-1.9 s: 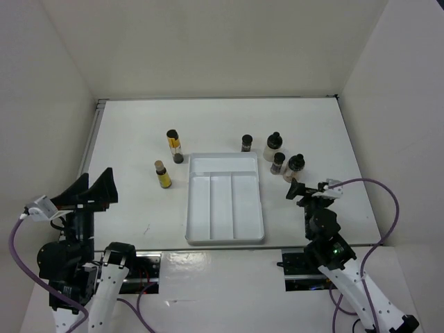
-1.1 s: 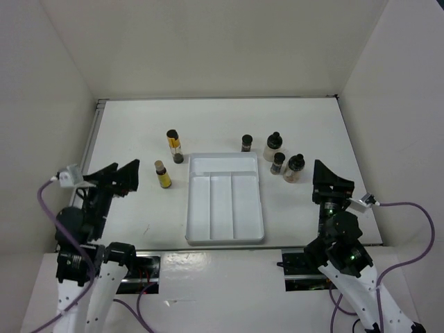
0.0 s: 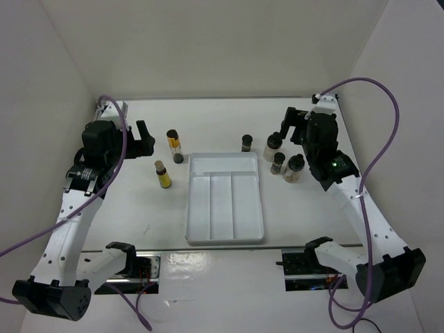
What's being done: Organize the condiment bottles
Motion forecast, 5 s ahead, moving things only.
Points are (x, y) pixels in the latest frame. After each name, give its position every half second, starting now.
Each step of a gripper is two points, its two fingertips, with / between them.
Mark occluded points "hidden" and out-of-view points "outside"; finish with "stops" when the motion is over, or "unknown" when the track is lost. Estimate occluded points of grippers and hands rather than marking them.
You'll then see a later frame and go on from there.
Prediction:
small yellow-label bottle with tan cap: (163, 175) (163, 175) (163, 175) (163, 175) (163, 175) (163, 175) (170, 167) (192, 171) stops
robot's left gripper: (129, 140)/(154, 139) (137, 151)/(160, 152) (146, 160)/(169, 161) (151, 164)/(172, 166) (154, 167)/(172, 168) (159, 165)/(166, 166) (164, 158)/(172, 159) (186, 160)/(194, 162) (192, 164)/(200, 167) (191, 164)/(199, 167) (183, 158)/(206, 164)
robot's right gripper: (284, 122)/(310, 126) (291, 122)/(315, 127) (271, 122)/(293, 126) (267, 116)/(288, 119) (261, 118)/(283, 120) (263, 116)/(285, 119) (270, 127)/(292, 130) (277, 132)/(300, 137) (276, 138)/(299, 143) (267, 149)/(289, 151) (264, 153)/(285, 155)

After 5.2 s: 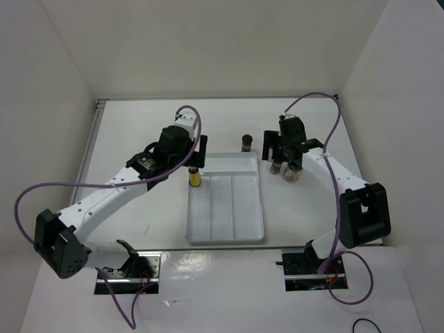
tall glass bottle with gold label: hidden hidden (175, 146) (175, 146) (175, 146) (175, 146) (175, 146) (175, 146) (175, 146) (176, 140) (187, 138)
small spice jar with black lid: (277, 163) (274, 161) (268, 156) (239, 160) (224, 175) (221, 177) (220, 174) stops
robot's left gripper: (181, 149)/(205, 155) (176, 142)/(201, 146) (159, 138)/(184, 137) (156, 139)/(180, 138) (158, 138)/(181, 137) (161, 135)/(183, 134) (162, 138)/(184, 137) (163, 138)/(183, 138) (169, 140)/(180, 140) (169, 132)/(180, 132) (182, 128)/(193, 130)
robot's right gripper: (264, 156)/(285, 157) (272, 162)/(282, 163) (266, 157)/(277, 158) (235, 161)/(245, 160) (220, 174)/(229, 172) (220, 176)/(229, 174) (213, 175)/(231, 171) (213, 161)/(236, 156) (235, 136)/(258, 136) (233, 142)/(255, 141) (239, 141)/(260, 140)

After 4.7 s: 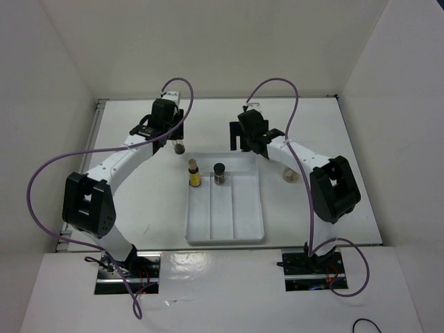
tall glass bottle with gold label: (176, 137) (193, 139) (198, 145) (196, 152) stops
small spice jar with black lid: (246, 144) (246, 144) (246, 144) (246, 144) (246, 144) (247, 135) (242, 133) (229, 166) (221, 192) stops
robot's left gripper: (171, 130)/(182, 131) (187, 131)/(198, 133) (193, 136)/(204, 139) (191, 145)/(201, 147) (186, 143)/(207, 147) (181, 136)/(204, 138) (157, 137)/(181, 135) (142, 137)/(165, 133) stops
robot's right gripper: (236, 144)/(257, 142) (237, 140)/(259, 139) (236, 140)/(256, 139) (236, 140)/(256, 139) (238, 140)/(253, 139) (241, 138)/(251, 137) (240, 124)/(251, 123) (226, 170)/(236, 167) (217, 185)/(227, 183) stops

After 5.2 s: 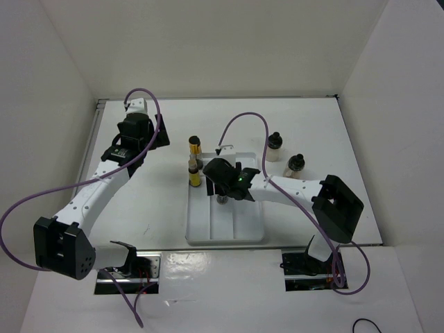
robot's left gripper: (141, 139)/(164, 134) (143, 140)/(166, 136) (147, 146)/(170, 142) stops
robot's right gripper: (212, 187)/(230, 184) (212, 166)/(236, 166) (266, 127)/(289, 133) (268, 126)/(286, 131) (270, 128)/(285, 131) (273, 132)/(284, 135) (277, 132)/(282, 133) (279, 130)/(285, 132) (278, 131)/(287, 133) (275, 132)/(288, 136) (276, 136)/(285, 138)

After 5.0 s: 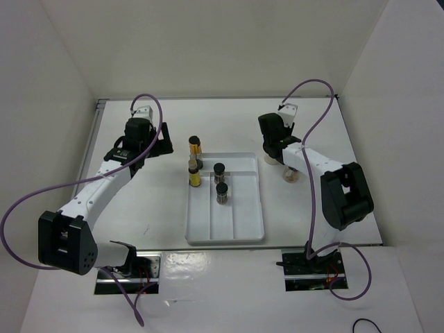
black-capped bottle of white powder: (274, 151) (274, 151) (275, 156) (263, 151) (250, 166) (250, 180) (246, 178) stops
robot's right gripper: (276, 136)/(285, 138) (276, 137)/(282, 139) (278, 140)/(284, 142) (267, 134)/(273, 135) (250, 148)/(257, 148) (250, 164)/(256, 164) (245, 161)/(251, 161) (237, 161)/(259, 162) (262, 129)/(283, 136) (294, 141)/(309, 148) (296, 151)/(308, 156)

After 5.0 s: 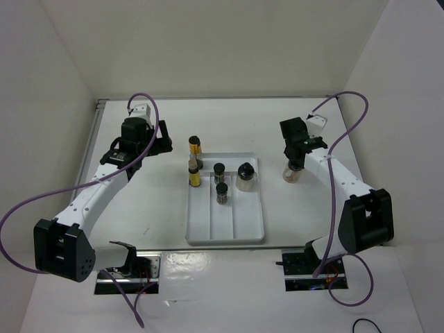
black-capped bottle of brown spice: (294, 169) (294, 169) (293, 168) (290, 167) (278, 173) (265, 179) (252, 188) (247, 195) stops
robot's right gripper: (296, 151)/(308, 156) (297, 154)/(305, 158) (297, 155)/(303, 157) (295, 155)/(301, 158) (280, 157)/(286, 159) (269, 164)/(275, 165) (255, 173)/(261, 174) (248, 180)/(254, 181) (245, 178)/(252, 178) (234, 177)/(258, 177) (257, 144)/(257, 144)

